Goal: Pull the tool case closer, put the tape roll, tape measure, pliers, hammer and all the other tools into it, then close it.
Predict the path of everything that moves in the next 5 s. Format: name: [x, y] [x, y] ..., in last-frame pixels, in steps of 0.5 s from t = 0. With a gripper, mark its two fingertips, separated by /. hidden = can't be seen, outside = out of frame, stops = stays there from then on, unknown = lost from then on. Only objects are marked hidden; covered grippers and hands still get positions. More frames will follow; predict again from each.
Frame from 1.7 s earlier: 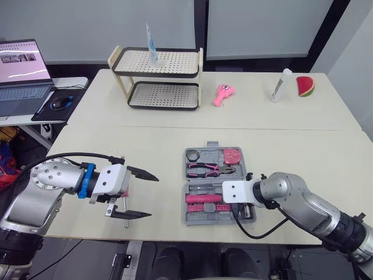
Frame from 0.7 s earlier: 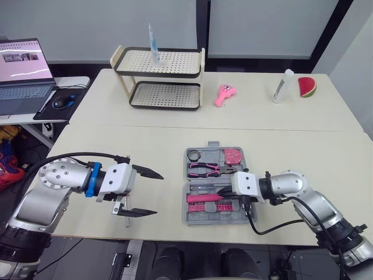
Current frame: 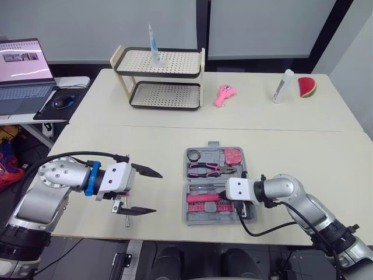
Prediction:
left gripper: [163, 177]/[157, 211] [159, 177]/[155, 209] [117, 160]/[121, 187] [75, 173]/[88, 191] [70, 183]/[86, 200] [70, 188]/[86, 206] [90, 177]/[89, 202] [114, 175]/[99, 201] [127, 183]/[113, 198] [121, 184]/[116, 190] [126, 185]/[124, 190]
right gripper: [219, 194]/[219, 197] [217, 190]/[218, 193] [255, 169]/[254, 178] [297, 157]/[286, 180] [252, 147]/[244, 177] [215, 139]/[211, 176] [214, 143]/[211, 178] [215, 145]/[211, 180] [218, 147]/[212, 181] [219, 148]/[213, 182] [219, 151]/[213, 184]

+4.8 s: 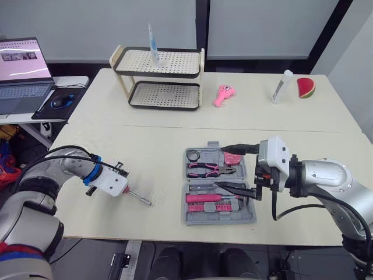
pink-handled screwdriver: [125, 190] [136, 191] [146, 192] [150, 188] [148, 190] [151, 188] stops
left gripper: [121, 184]/[118, 190] [133, 186]/[134, 191] [146, 187]/[150, 192] [149, 183]/[161, 190] [119, 180]/[138, 197] [118, 180]/[138, 197] [138, 191]/[160, 195] [151, 184]/[156, 188] [140, 181]/[143, 183] [147, 180]/[154, 187] [150, 182]/[158, 189]
right gripper: [220, 149]/[213, 183] [219, 154]/[213, 187] [218, 159]/[212, 192] [218, 160]/[212, 193] [217, 162]/[214, 195] [211, 159]/[210, 194] [213, 161]/[212, 195] stops

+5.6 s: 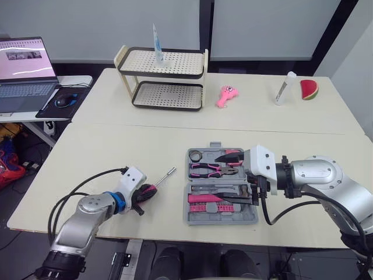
grey tool case: [219, 186] [219, 186] [219, 186] [219, 186] [219, 186] [219, 186] [219, 186] [219, 186] [219, 186] [219, 188] [222, 195]
pink-handled screwdriver: [150, 190] [174, 194] [214, 206] [218, 213] [218, 215] [218, 217] [218, 217] [218, 217] [218, 217] [217, 219] [215, 226]
pink-handled hammer: [219, 197] [219, 197] [219, 197] [219, 197] [219, 197] [219, 197] [219, 197] [219, 197] [219, 197] [219, 200] [221, 206]
pink and black pliers: [212, 170] [212, 170] [212, 170] [212, 170] [212, 170] [212, 170] [212, 170] [212, 170] [212, 170] [214, 172] [218, 177]
pink tape measure: [233, 156] [233, 156] [233, 156] [233, 156] [233, 156] [233, 156] [233, 156] [233, 156] [233, 156] [235, 159] [242, 166]
black tape roll: [194, 156] [194, 156] [194, 156] [194, 156] [194, 156] [194, 156] [194, 156] [194, 156] [194, 156] [196, 157] [201, 160]
left gripper: [151, 185]/[157, 190] [177, 189]/[180, 198] [212, 201]/[214, 212] [219, 207]/[221, 217] [219, 208]/[220, 215] [218, 209]/[219, 213] [201, 198]/[202, 201] [179, 184]/[180, 187] [179, 178]/[180, 181] [190, 180]/[191, 182] [193, 184]/[193, 186]
right gripper: [214, 160]/[213, 194] [226, 167]/[224, 200] [240, 179]/[241, 213] [241, 180]/[241, 214] [241, 180]/[241, 214] [241, 181]/[241, 215] [248, 178]/[248, 203] [257, 174]/[257, 189] [255, 177]/[255, 183] [250, 184]/[251, 186] [253, 190]/[253, 193]

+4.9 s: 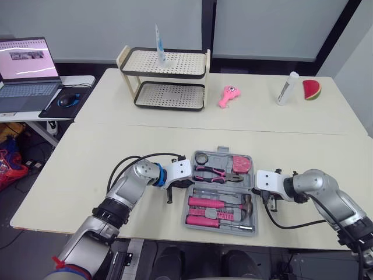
grey tool case: [221, 193] [226, 202] [226, 203] [226, 203] [226, 203] [226, 203] [226, 203] [226, 203] [224, 202] [223, 199] [223, 203]
pink-handled screwdriver: [214, 223] [220, 236] [220, 236] [220, 236] [220, 236] [220, 236] [220, 236] [220, 236] [219, 236] [219, 235] hidden
pink-handled hammer: [220, 204] [225, 214] [225, 215] [225, 215] [225, 215] [225, 215] [225, 215] [225, 215] [223, 214] [223, 214] hidden
pink and black pliers: [217, 176] [220, 184] [220, 185] [220, 185] [220, 185] [220, 185] [220, 185] [219, 185] [218, 184] [217, 182] hidden
black tape roll: [201, 159] [202, 166] [202, 167] [202, 167] [202, 167] [202, 167] [202, 167] [202, 167] [199, 167] [197, 164] hidden
left gripper: [193, 182]/[193, 184] [196, 192]/[196, 194] [196, 193]/[196, 195] [198, 194]/[198, 196] [205, 198]/[206, 201] [211, 206]/[212, 208] [214, 223]/[215, 226] [218, 225]/[218, 228] [217, 226]/[218, 229] [215, 218]/[216, 221] [207, 214]/[207, 217]
right gripper: [252, 189]/[252, 191] [256, 196]/[256, 198] [256, 197]/[256, 199] [258, 194]/[257, 197] [266, 180]/[263, 183] [270, 169]/[266, 172] [258, 168]/[258, 170] [248, 166]/[248, 168] [241, 155]/[241, 157] [244, 148]/[243, 149] [251, 157]/[250, 161]

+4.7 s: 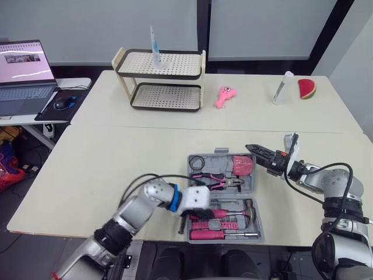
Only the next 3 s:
grey tool case: [223, 198] [224, 206] [224, 213] [224, 221] stops
left gripper: [214, 214]/[214, 217] [202, 213]/[203, 216] [191, 213]/[191, 216] [179, 212]/[180, 215] [191, 210]/[191, 213] [192, 209]/[192, 212] [147, 167]/[152, 180]
right gripper: [246, 145]/[245, 146] [254, 166]/[254, 170] [263, 187]/[262, 193] [272, 208]/[271, 217] [263, 215]/[263, 220] [264, 217]/[264, 222] [288, 176]/[285, 188]

